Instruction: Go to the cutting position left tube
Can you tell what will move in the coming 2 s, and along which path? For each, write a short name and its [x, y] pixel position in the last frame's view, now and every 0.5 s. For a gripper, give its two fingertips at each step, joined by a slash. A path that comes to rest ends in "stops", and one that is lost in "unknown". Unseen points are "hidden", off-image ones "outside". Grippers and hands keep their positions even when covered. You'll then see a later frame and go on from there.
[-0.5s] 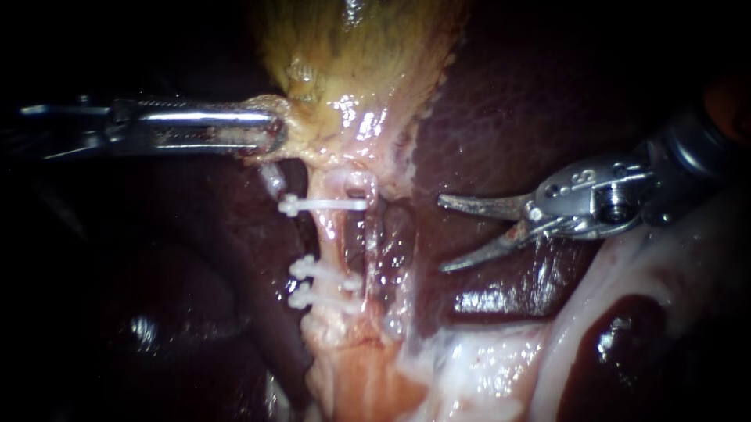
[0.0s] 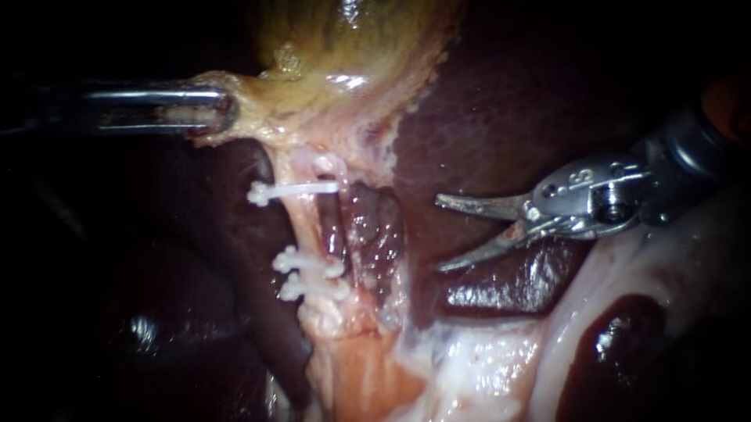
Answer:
right gripper: [435, 199]/[437, 268] [361, 220]/[357, 288] [325, 208]/[317, 268] [295, 207]/[277, 262] [245, 213]/[238, 267]

